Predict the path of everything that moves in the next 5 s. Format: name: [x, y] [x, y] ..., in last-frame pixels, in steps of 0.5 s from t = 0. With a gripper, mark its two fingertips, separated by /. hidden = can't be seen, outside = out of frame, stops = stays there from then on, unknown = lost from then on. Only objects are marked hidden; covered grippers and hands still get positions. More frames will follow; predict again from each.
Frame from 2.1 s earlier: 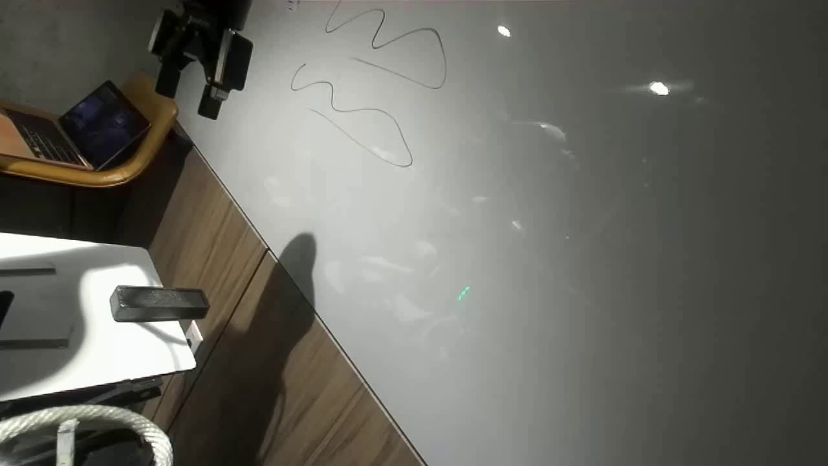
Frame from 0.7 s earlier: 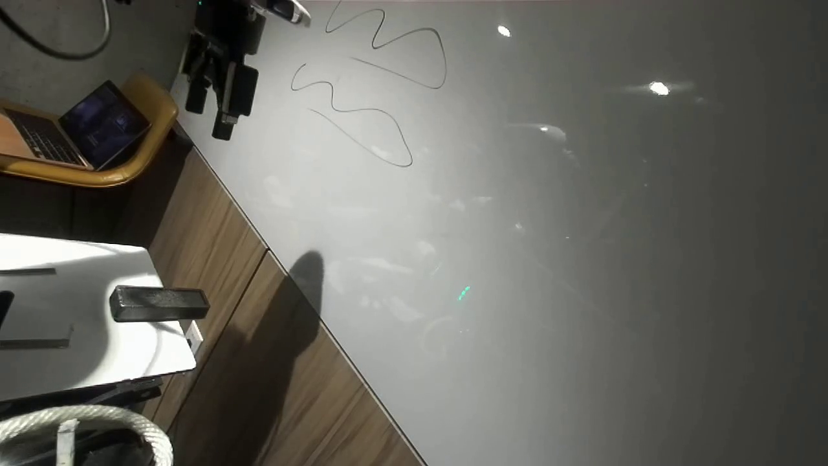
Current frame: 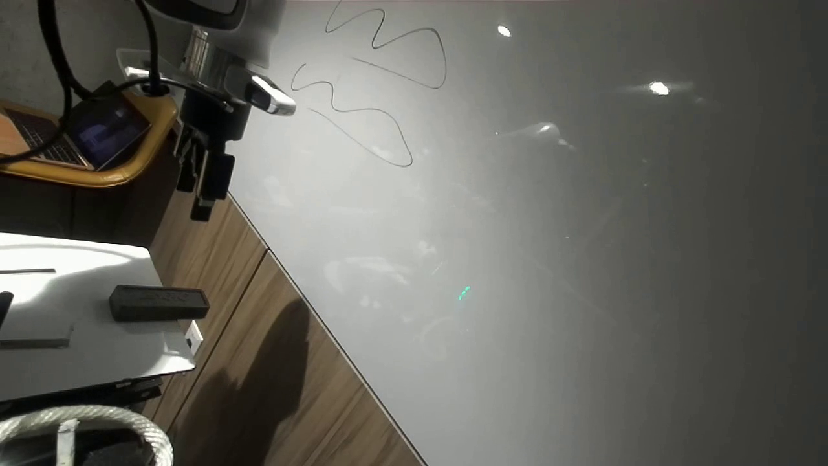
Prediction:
gripper: [199, 219]/[185, 193] [187, 250]/[174, 221] [174, 282]/[162, 250] [174, 302]/[161, 269] [174, 311]/[161, 277] [171, 323]/[159, 288] [166, 320]/[153, 286] [166, 319]/[152, 287] [164, 315]/[154, 296] [170, 303]/[157, 286] [155, 308]/[145, 289]

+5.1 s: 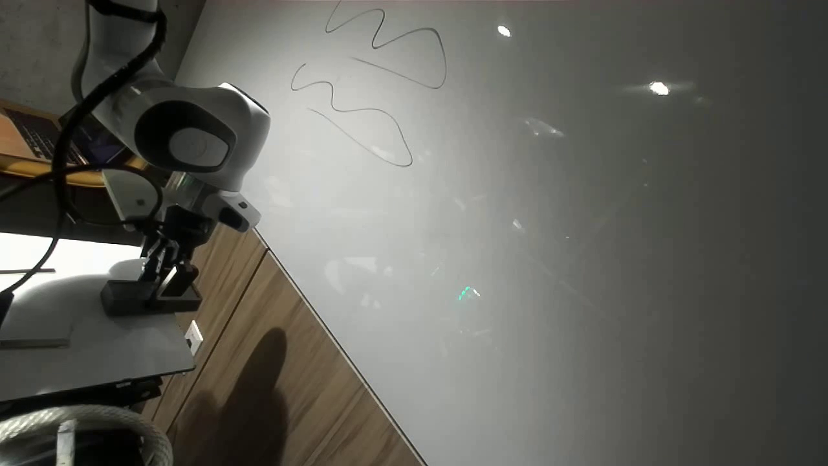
black whiteboard eraser: [151, 298] [152, 301] [153, 301] [153, 301] [153, 300] [188, 236] [229, 163] [288, 89] [326, 33] [326, 18] [333, 16]
gripper: [153, 309]/[144, 290] [157, 309]/[145, 283] [159, 307]/[145, 279] [148, 310]/[136, 284] [144, 310]/[134, 291] [158, 290]/[146, 272] [224, 175]/[207, 166] [294, 84]/[277, 79] [336, 35]/[319, 34] [330, 23]/[314, 22] [334, 22]/[318, 23]

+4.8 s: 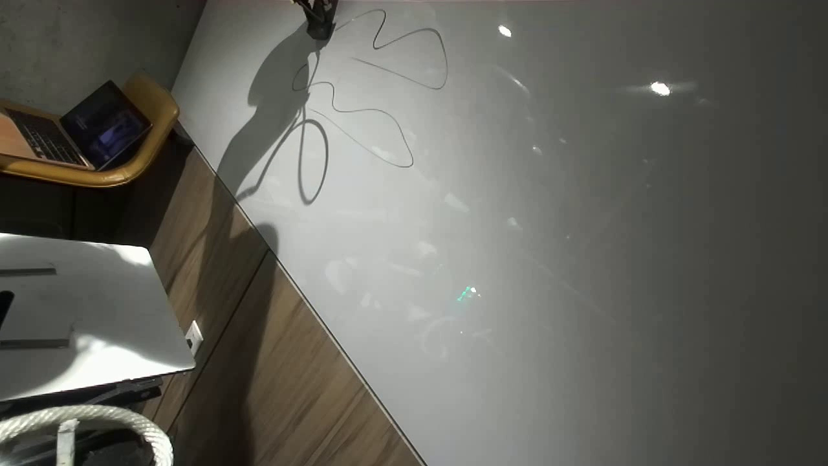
black whiteboard eraser: [323, 16] [346, 16] [405, 31] [464, 82] [463, 71] [423, 51] [365, 31] [342, 38] [330, 74] [347, 111] [401, 135]
gripper: [330, 22]/[315, 22] [355, 20]/[338, 23] [413, 38]/[395, 45] [472, 93]/[451, 99] [470, 86]/[450, 88] [426, 65]/[409, 65] [368, 45]/[353, 43] [345, 53]/[330, 51] [329, 91]/[315, 88] [345, 124]/[331, 122] [412, 157]/[395, 155]

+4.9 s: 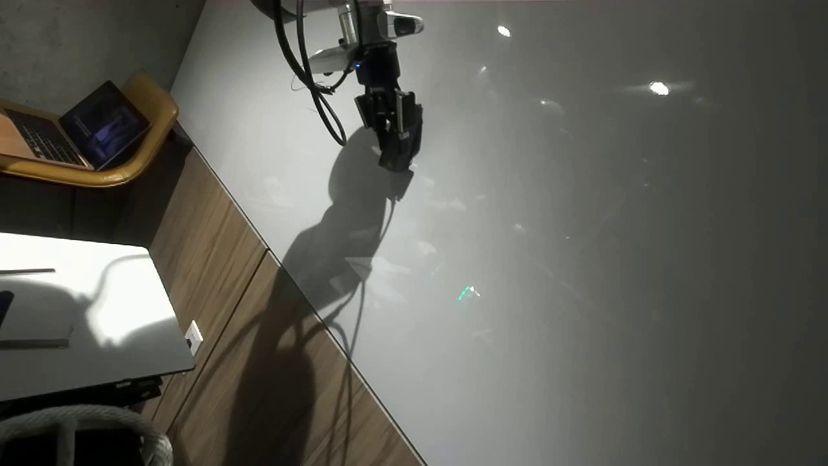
black whiteboard eraser: [401, 136] [400, 127] [399, 118] [399, 111] [399, 124] [397, 138] [388, 137] [361, 122] [357, 121] [400, 144] [450, 164]
gripper: [402, 151]/[386, 149] [429, 179]/[411, 174] [394, 140]/[377, 135] [401, 131]/[384, 126] [399, 145]/[383, 138] [397, 156]/[381, 148] [393, 157]/[377, 149] [355, 135]/[339, 127] [342, 128]/[327, 120] [374, 153]/[357, 146] [456, 185]/[434, 178]

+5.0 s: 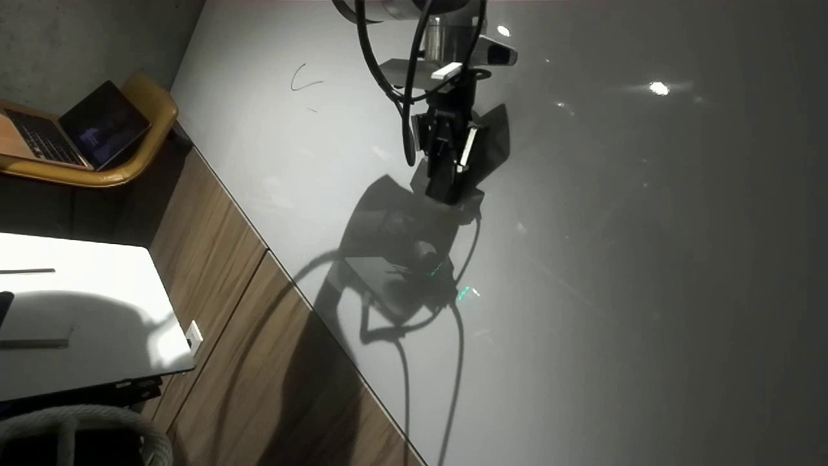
black whiteboard eraser: [450, 164] [420, 163] [325, 142] [293, 112] [301, 98] [290, 86] [288, 77] [306, 75] [347, 80] [341, 130] [333, 100]
gripper: [456, 185]/[434, 178] [424, 187]/[405, 179] [321, 159]/[306, 150] [284, 128]/[268, 119] [309, 113]/[293, 107] [293, 103]/[277, 97] [286, 89]/[270, 84] [309, 86]/[293, 83] [350, 90]/[333, 89] [345, 146]/[330, 141] [318, 127]/[304, 122]

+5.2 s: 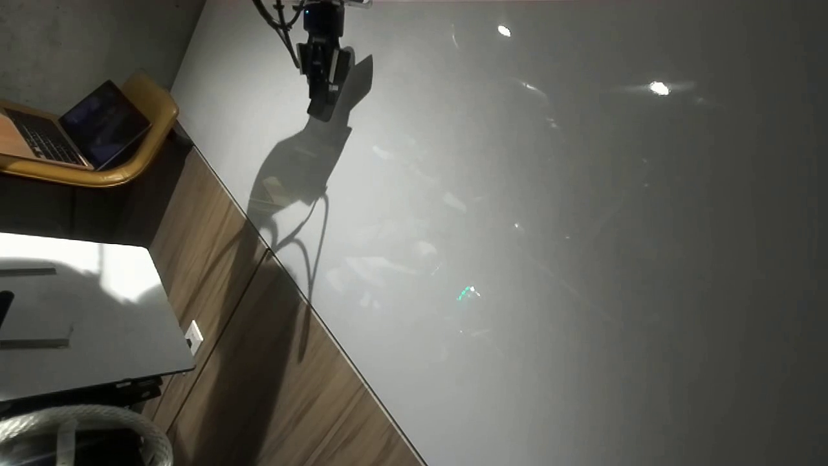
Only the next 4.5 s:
black whiteboard eraser: [330, 85] [341, 78] [320, 85] [298, 93] [304, 85] [312, 75] [320, 66] [323, 64] [320, 79] [316, 93]
gripper: [331, 103]/[317, 99] [346, 94]/[332, 91] [320, 106]/[307, 102] [297, 109]/[284, 105] [294, 138]/[279, 134] [321, 102]/[305, 99] [326, 82]/[309, 80] [328, 79]/[312, 77] [322, 96]/[307, 94] [319, 115]/[305, 113]

